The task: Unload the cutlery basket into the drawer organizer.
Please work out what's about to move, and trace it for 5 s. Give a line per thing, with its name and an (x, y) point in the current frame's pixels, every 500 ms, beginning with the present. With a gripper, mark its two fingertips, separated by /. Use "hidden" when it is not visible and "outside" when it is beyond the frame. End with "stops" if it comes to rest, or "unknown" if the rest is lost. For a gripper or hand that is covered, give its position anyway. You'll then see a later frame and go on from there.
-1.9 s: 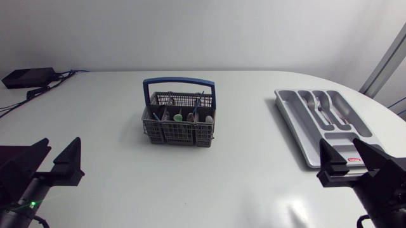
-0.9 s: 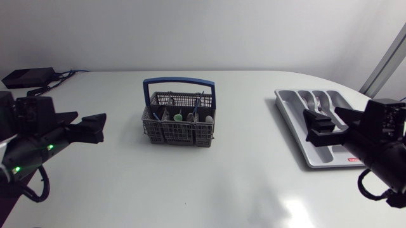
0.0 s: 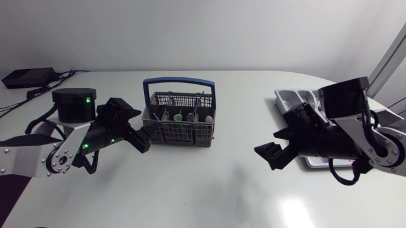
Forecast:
blue chopstick: (161, 124) (161, 124) (161, 124) (158, 118) (144, 90) (149, 88) (169, 111) (171, 118) (169, 120) (179, 120) (243, 104)
robot's left gripper: (142, 111)/(159, 126) (151, 109)/(163, 120) (156, 108)/(161, 113) (159, 106)/(159, 106) (138, 56)/(139, 56) (157, 68)/(158, 68) (175, 88)/(175, 88) (167, 87)/(167, 87) (167, 90)/(167, 90) (139, 33)/(150, 32) (133, 45)/(152, 56)
robot's right gripper: (254, 152)/(275, 137) (243, 155)/(263, 138) (239, 159)/(259, 142) (238, 159)/(257, 142) (236, 154)/(256, 134) (220, 144)/(239, 120) (182, 148)/(198, 120) (168, 142)/(180, 122) (168, 131)/(171, 127) (174, 139)/(175, 138) (246, 112)/(246, 111)

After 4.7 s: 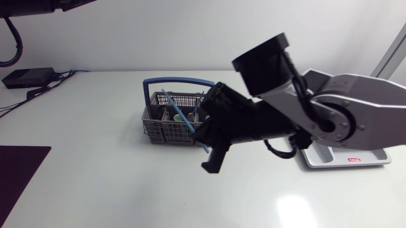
blue chopstick: (186, 121) (282, 92) (308, 109) (303, 125) hidden hidden hidden hidden hidden hidden hidden
green plastic spoon: (180, 127) (180, 127) (180, 127) (180, 127) (180, 127) (180, 126) (180, 122) (174, 109) (182, 106) (199, 110) (211, 116)
robot's left gripper: outside (150, 73)/(167, 93) (159, 96)/(168, 119) (168, 100)/(175, 122) (174, 107)/(179, 120) (177, 111)/(179, 118) (177, 115)/(177, 115) (169, 89)/(169, 89) (165, 86)/(165, 86) (188, 91)/(188, 91) (197, 101)/(197, 101)
robot's right gripper: (191, 139)/(191, 138) (280, 108)/(280, 108) (308, 121)/(309, 121) (300, 132)/(312, 131) (292, 127)/(313, 123) (286, 127)/(308, 122) (285, 131)/(307, 126) (282, 134)/(305, 128) (263, 123)/(286, 109) (220, 121)/(243, 98) (206, 122)/(223, 105)

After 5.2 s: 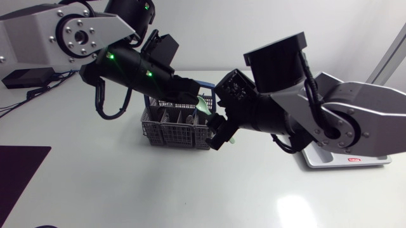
green plastic spoon: (214, 119) (216, 116) (227, 119) (238, 123) (270, 131) (324, 142) (356, 147) (359, 150) (353, 156) stops
robot's left gripper: (198, 102)/(199, 102) (199, 98)/(199, 98) (198, 101)/(199, 101) (186, 59)/(202, 57) (176, 56)/(192, 63) (180, 85)/(194, 97) (187, 96)/(201, 111) (185, 107)/(199, 124) (181, 113)/(195, 131) (181, 119)/(194, 137) (179, 123)/(192, 141)
robot's right gripper: (205, 119)/(219, 105) (208, 116)/(213, 110) (210, 118)/(211, 116) (211, 129)/(212, 127) (265, 129)/(266, 128) (320, 145)/(321, 144) (351, 150)/(351, 149) (354, 156)/(353, 151) (349, 145)/(348, 133) (278, 128)/(281, 118) (229, 121)/(236, 116)

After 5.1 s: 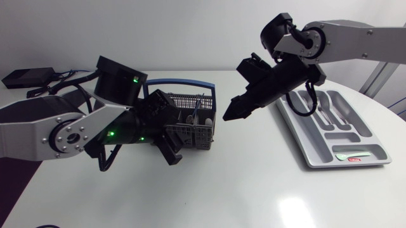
small metal butter spreader: (207, 130) (207, 130) (205, 129) (204, 129) (204, 125) (223, 108) (303, 110) (345, 130) (347, 147) (351, 154) (357, 158)
robot's left gripper: (179, 121)/(192, 139) (178, 118)/(191, 136) (175, 120)/(188, 138) (174, 117)/(187, 134) (167, 117)/(180, 132) (164, 120)/(177, 135) (163, 120)/(175, 136) (165, 119)/(178, 135) (167, 121)/(179, 137) (168, 120)/(180, 136) (177, 112)/(189, 127)
robot's right gripper: (224, 121)/(232, 116) (208, 119)/(216, 116) (205, 123)/(211, 121) (206, 123)/(207, 123) (206, 121)/(206, 121) (217, 101)/(217, 101) (307, 105)/(307, 105) (369, 131)/(369, 131) (361, 147)/(361, 147) (345, 153)/(366, 152) (346, 133)/(377, 132)

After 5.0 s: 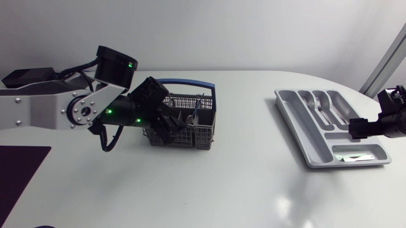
metal teaspoon: (189, 128) (189, 128) (189, 128) (189, 128) (188, 128) (185, 110) (178, 85) (203, 121) (223, 149) (229, 156) (230, 166)
robot's left gripper: (177, 112)/(189, 127) (185, 108)/(197, 119) (187, 114)/(195, 121) (190, 118)/(195, 122) (192, 119)/(193, 119) (185, 95)/(185, 95) (172, 67)/(172, 66) (205, 115)/(205, 115) (226, 146)/(227, 146) (233, 149)/(233, 149) (233, 162)/(233, 162)
robot's right gripper: (346, 133)/(377, 132) (337, 131)/(367, 131) (334, 134)/(363, 134) (334, 135)/(363, 135) (334, 138)/(363, 138) (332, 136)/(363, 134) (315, 129)/(343, 123) (280, 148)/(299, 129) (246, 175)/(253, 145) (229, 182)/(231, 159) (226, 172)/(227, 163)

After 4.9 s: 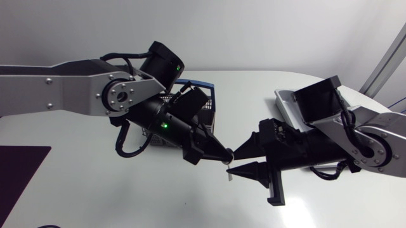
metal teaspoon: (229, 165) (228, 185) (225, 215) (236, 227) (236, 227) (236, 227) (239, 226) (254, 203) (263, 187) stops
robot's left gripper: (233, 160)/(233, 160) (234, 165)/(234, 165) (232, 163)/(234, 168) (215, 154)/(218, 159) (192, 160)/(195, 167) (186, 163)/(189, 172) (185, 166)/(187, 176) (184, 168)/(187, 177) (183, 169)/(185, 178) (183, 170)/(185, 180) (197, 173)/(199, 182)
robot's right gripper: (226, 174)/(227, 161) (228, 176)/(228, 171) (229, 178)/(229, 176) (235, 183)/(236, 179) (246, 224)/(250, 207) outside/(248, 223) outside (266, 202)/(265, 201) (269, 189)/(265, 184) (259, 188)/(255, 161) (273, 202)/(274, 193)

